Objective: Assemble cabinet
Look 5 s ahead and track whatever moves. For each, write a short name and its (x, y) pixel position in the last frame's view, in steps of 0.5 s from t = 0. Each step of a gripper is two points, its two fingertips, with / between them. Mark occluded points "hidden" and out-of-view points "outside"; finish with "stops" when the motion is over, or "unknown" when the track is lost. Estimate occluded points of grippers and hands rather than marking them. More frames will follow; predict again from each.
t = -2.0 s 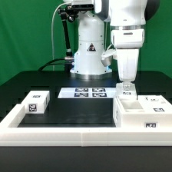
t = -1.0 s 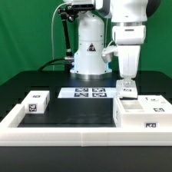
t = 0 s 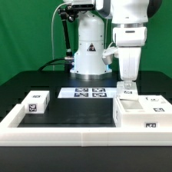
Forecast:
white cabinet door with handle: (127, 90) (127, 91) (127, 92) (127, 93) (128, 94) (129, 97) (131, 101) (132, 103) (133, 104) stops
gripper: (128, 87)/(128, 86) (128, 88)/(128, 87) (126, 89)/(126, 88) (127, 91)/(127, 90) (127, 91)/(127, 90) (129, 96)/(129, 95) (131, 100)/(130, 99) (133, 103)/(132, 102) (133, 104)/(132, 101) (136, 109)/(129, 97) (137, 110)/(129, 96)

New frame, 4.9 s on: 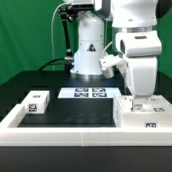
gripper: (137, 110)/(129, 96) (129, 94)/(130, 84) (125, 94)/(133, 85) (116, 89)/(143, 84) (117, 87)/(150, 83) (122, 86)/(155, 83) (126, 88)/(158, 87) (125, 90)/(157, 90) (119, 100)/(150, 99) (119, 106)/(149, 106) (118, 109)/(148, 109)

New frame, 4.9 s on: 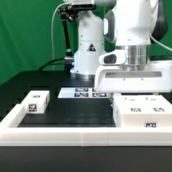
white cabinet door with handle: (133, 104) (133, 104) (133, 104) (133, 104) (132, 103) (133, 100) (133, 97) (134, 96) (134, 93) (134, 93) (133, 95)
white cabinet body: (145, 112) (145, 112) (145, 112) (144, 112) (144, 111) (144, 108) (144, 104) (144, 102) (144, 100) (144, 98) (144, 98)
gripper: (118, 109)/(148, 109) (120, 110)/(150, 110) (120, 111)/(151, 110) (125, 112)/(147, 111) (132, 112)/(140, 112) (135, 112)/(137, 112) (137, 91)/(137, 91) (137, 92)/(137, 92) (138, 76)/(138, 76) (137, 79)/(137, 79) (139, 67)/(139, 67)

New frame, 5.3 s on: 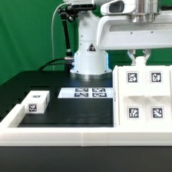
white cabinet door with handle: (133, 96) (134, 98) (134, 105) stops
white cabinet body: (144, 98) (144, 99) (145, 102) stops
gripper: (139, 68)/(139, 68) (140, 69)/(140, 69) (141, 69)/(146, 68) (131, 69)/(156, 68) (105, 74)/(138, 73) (70, 74)/(101, 74) (71, 74)/(102, 74) (42, 79)/(72, 77) (29, 81)/(59, 79) (18, 90)/(47, 89) (19, 95)/(47, 94)

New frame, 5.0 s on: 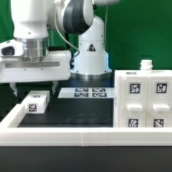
white rectangular cabinet top block: (36, 102) (36, 102) (38, 103) (39, 102) (67, 72) (95, 62) (110, 57) (123, 52) (141, 47) (146, 51) (148, 55)
gripper: (19, 95)/(47, 94) (21, 101)/(49, 99) (26, 101)/(46, 100) (26, 101)/(46, 100) (57, 67)/(78, 66) (95, 57)/(119, 58) (95, 58)/(119, 58) (116, 43)/(142, 43) (128, 43)/(156, 44) (128, 51)/(155, 51) (132, 52)/(160, 53)

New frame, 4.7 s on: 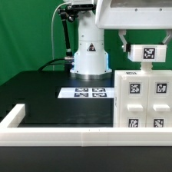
white cabinet door with handle: (134, 106) (134, 106) (135, 106) (135, 106) (135, 106) (135, 106) (135, 106) (136, 106) (138, 106) stops
white rectangular cabinet top block: (147, 53) (149, 56) (150, 59) (149, 60) (149, 60) (149, 60) (149, 60) (148, 60) (148, 60) (149, 60) (150, 60)
gripper: (131, 51)/(158, 52) (132, 55)/(160, 55) (132, 58)/(160, 58) (127, 58)/(164, 58) (125, 57)/(164, 57) (126, 57)/(164, 57) (131, 57)/(159, 56) (132, 57)/(160, 57) (139, 57)/(163, 57) (145, 57)/(160, 58) (148, 57)/(158, 59)

